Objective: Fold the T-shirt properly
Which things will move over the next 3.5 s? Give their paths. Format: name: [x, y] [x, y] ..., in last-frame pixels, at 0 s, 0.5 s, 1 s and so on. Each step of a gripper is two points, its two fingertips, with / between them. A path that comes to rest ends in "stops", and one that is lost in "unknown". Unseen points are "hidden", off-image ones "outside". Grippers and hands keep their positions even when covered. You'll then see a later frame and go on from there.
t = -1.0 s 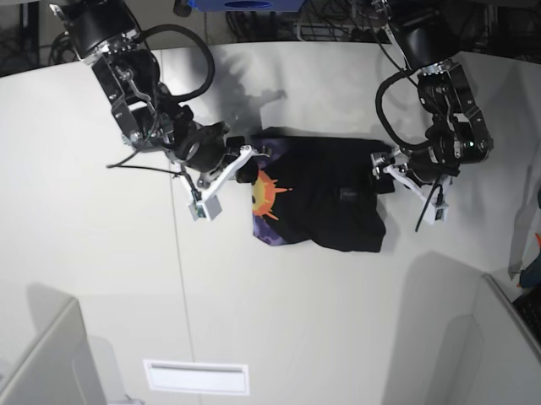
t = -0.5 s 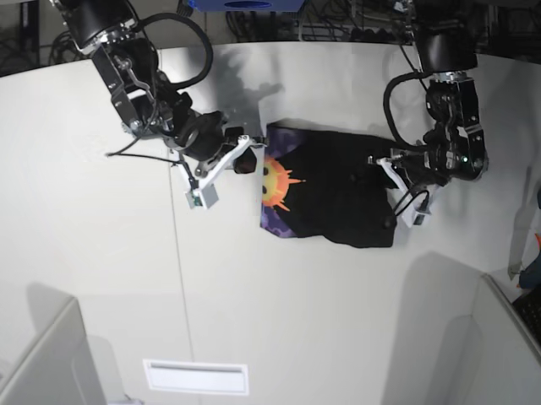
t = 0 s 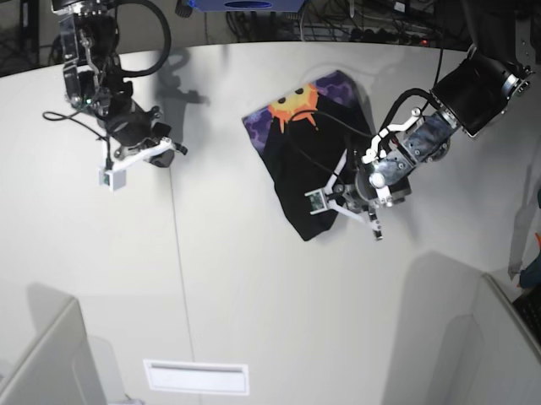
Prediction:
black T-shirt with sun print: [316, 152] [282, 145] stops
robot's left gripper: [349, 188]/[348, 185] [296, 190]/[296, 186] [295, 199]/[295, 195] [290, 236]/[290, 199] [383, 249]/[383, 248] [443, 109]/[443, 109] outside outside
robot's right gripper: [166, 170]/[166, 170] [151, 162]/[151, 161] [151, 163]/[151, 163] [152, 162]/[152, 162] [121, 158]/[121, 158] [113, 81]/[113, 81] outside outside

